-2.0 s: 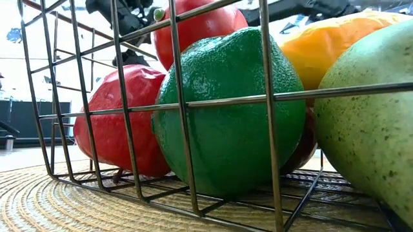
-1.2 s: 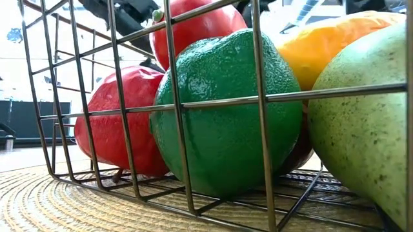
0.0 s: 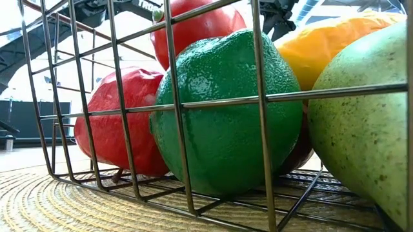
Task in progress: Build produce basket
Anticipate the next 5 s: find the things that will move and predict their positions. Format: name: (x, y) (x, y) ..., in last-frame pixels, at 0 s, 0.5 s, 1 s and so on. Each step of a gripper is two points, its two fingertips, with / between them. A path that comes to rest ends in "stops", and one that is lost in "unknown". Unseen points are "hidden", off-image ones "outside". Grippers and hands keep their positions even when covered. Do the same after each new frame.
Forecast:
black wire basket: (244, 106) (244, 106) (244, 106) (244, 106) (244, 106) (242, 107) (233, 108) (221, 111) (206, 115) stops
red pomegranate: (129, 121) (129, 121) (129, 121) (129, 121) (129, 121) (128, 121) (122, 121) (102, 121) (72, 120) (72, 120) (65, 116)
green lime: (226, 113) (226, 113) (226, 113) (226, 113) (226, 113) (224, 113) (212, 113) (202, 110) (192, 106) (192, 106) (187, 106)
speckled green pear: (378, 121) (378, 121) (378, 121) (378, 121) (378, 121) (376, 120) (370, 120) (365, 120) (361, 122) stops
yellow-orange mango: (341, 52) (341, 52) (341, 52) (341, 52) (341, 52) (339, 51) (330, 50) (320, 41) (310, 29) stops
robot's left gripper: (192, 115)/(196, 114) (200, 119)/(196, 119) (196, 112)/(208, 110) (177, 120)/(195, 121) (188, 124)/(204, 121) (209, 101)/(216, 97) (222, 107)/(222, 107) (240, 106)/(240, 106) (220, 119)/(220, 119) (199, 112)/(199, 112) (194, 120)/(194, 120)
robot's right gripper: (262, 40)/(271, 48) (262, 40)/(271, 48) (263, 41)/(272, 48) (264, 41)/(272, 49) (265, 41)/(273, 49) (268, 44)/(276, 51) (268, 45)/(277, 52) (269, 45)/(278, 52) (269, 45)/(278, 52) (274, 49)/(284, 55) (274, 49)/(285, 55)

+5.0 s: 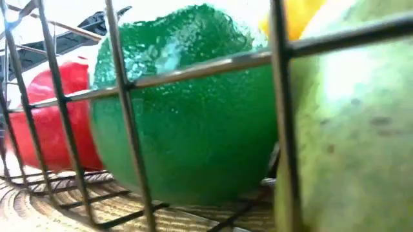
black wire basket: (204, 116) (206, 116) (200, 116) (200, 116) (201, 116) (202, 116) (203, 116) (146, 106) (127, 103) stops
red pomegranate: (65, 116) (60, 116) (37, 120) (37, 119) (38, 120) (39, 121) (40, 122) hidden hidden hidden hidden
green lime: (187, 106) (192, 110) (134, 113) (132, 114) (123, 114) (114, 115) (106, 115) hidden hidden hidden hidden
speckled green pear: (359, 121) (361, 122) (307, 126) (302, 126) (285, 125) (268, 123) (255, 122) (74, 112) (22, 109) stops
red tomato: hidden (161, 46) (132, 57) (132, 57) (128, 59) (124, 61) (121, 63) hidden (57, 68) stops
yellow-orange mango: (307, 29) (310, 31) (244, 49) (244, 49) (249, 49) (254, 49) (258, 48) (161, 42) (126, 40) stops
red bell pepper: hidden hidden hidden hidden hidden hidden hidden (177, 136) (163, 137) (159, 137) (159, 137)
green cucumber: hidden hidden hidden hidden hidden hidden (395, 64) (262, 58) (216, 52) (213, 50) (213, 50)
robot's left gripper: (194, 120)/(194, 120) (182, 97)/(182, 97) (176, 70)/(176, 70) (168, 43)/(168, 43) (160, 10)/(169, 0) outside (129, 12)/(145, 6) (144, 36)/(161, 29) (159, 67)/(176, 58) (189, 88)/(205, 76) (209, 126)/(226, 117)
robot's right gripper: (274, 49)/(285, 55) (237, 80)/(247, 91) (217, 109)/(229, 115) (232, 96)/(228, 100) (251, 113)/(240, 116) (263, 114)/(247, 116) (256, 118)/(261, 124) (230, 124)/(231, 126) (225, 124)/(216, 116) (236, 113)/(232, 115) (276, 74)/(277, 83)

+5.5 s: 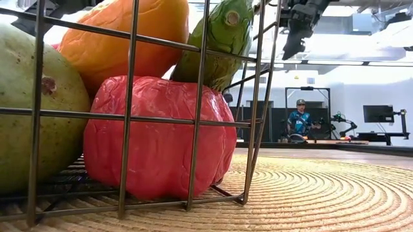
yellow banana: hidden hidden hidden (237, 75) hidden hidden hidden hidden hidden (204, 9) (199, 18)
robot's left gripper: (196, 134)/(215, 129) (202, 153)/(216, 148) (232, 137)/(237, 135) (248, 66)/(252, 62) (243, 44)/(247, 40) (239, 42)/(243, 38) (237, 37)/(241, 33) (240, 34)/(244, 30) (213, 16)/outside outside outside
robot's right gripper: (283, 52)/(283, 62) (285, 51)/(285, 62) (286, 51)/(286, 62) (278, 43)/(280, 62) (251, 13)/(249, 35) (248, 18)/(246, 42) (240, 22)/(239, 45) (230, 17)/(229, 37) (234, 4)/(233, 16) outside/(196, 3) outside

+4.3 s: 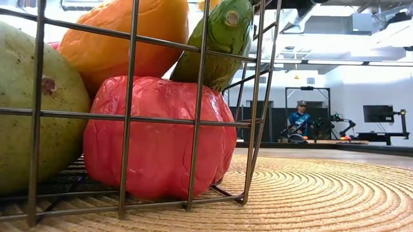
black wire basket: (126, 103) (126, 103) (126, 103) (126, 103) (138, 103) (159, 103) (216, 100) (231, 100) stops
red pomegranate: hidden hidden hidden hidden hidden hidden (111, 117) (136, 117) stops
green lime: hidden hidden hidden hidden hidden hidden (227, 119) (266, 127) stops
speckled green pear: (21, 108) (21, 108) (21, 108) (21, 108) (34, 108) (96, 110) (358, 126) (381, 129) stops
red tomato: (57, 68) (55, 64) (52, 61) (50, 58) (67, 59) (81, 59) hidden hidden hidden hidden hidden
yellow-orange mango: (124, 40) (123, 40) (123, 41) (123, 41) (142, 44) (178, 51) (277, 74) (307, 81) stops
red bell pepper: (159, 137) (159, 137) (159, 137) (159, 137) (179, 138) (196, 138) hidden hidden hidden hidden hidden
green cucumber: (213, 50) (213, 50) (213, 50) (213, 50) (230, 53) (244, 55) hidden hidden hidden hidden hidden
yellow banana: (206, 5) (201, 15) (196, 24) (190, 34) (208, 36) (220, 43) (206, 72) (223, 81) stops
long orange-red vegetable: hidden hidden hidden hidden hidden hidden (290, 23) (319, 31) stops
robot's left gripper: outside outside outside outside outside outside outside outside outside (172, 58)/(187, 48) (179, 113)/(195, 105)
robot's right gripper: outside/(214, 4) outside outside/(175, 10) outside/(192, 15) (198, 54)/(216, 81) (213, 72)/(219, 82) (236, 52)/(236, 53) (247, 62)/(249, 70) (207, 44)/(216, 59) (245, 37)/(250, 48) (256, 63)/(261, 70)

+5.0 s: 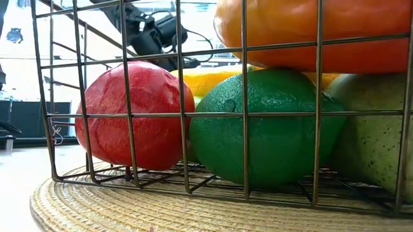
bunch of green grapes: hidden hidden hidden hidden hidden hidden hidden (210, 12) hidden (179, 19) (210, 43)
robot's left gripper: (179, 113)/(195, 105) (177, 143)/(196, 137) (243, 120)/(254, 95) (212, 85)/(223, 61) (187, 41)/(198, 17) (184, 36)/(195, 9) (176, 13)/outside outside outside outside outside
robot's right gripper: (256, 63)/(261, 70) (258, 66)/(264, 72) (269, 78)/(273, 85) (244, 91)/(247, 102) (243, 146)/(245, 151) (243, 151)/(243, 151) (227, 71)/(227, 71) outside outside outside outside/(244, 12)

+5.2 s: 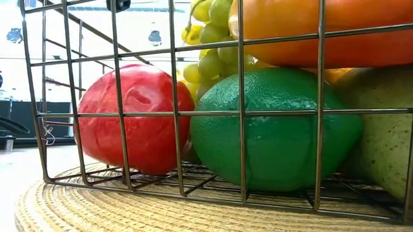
robot's left gripper: outside outside outside (133, 11)/outside (121, 46)/(107, 20) (120, 64)/(111, 41) (117, 81)/(110, 58) (113, 96)/(111, 74) stops
robot's right gripper: outside/(256, 14) outside outside outside/(309, 11) (323, 35)/(310, 57) (320, 56)/(309, 76) (323, 81)/(314, 99) stops

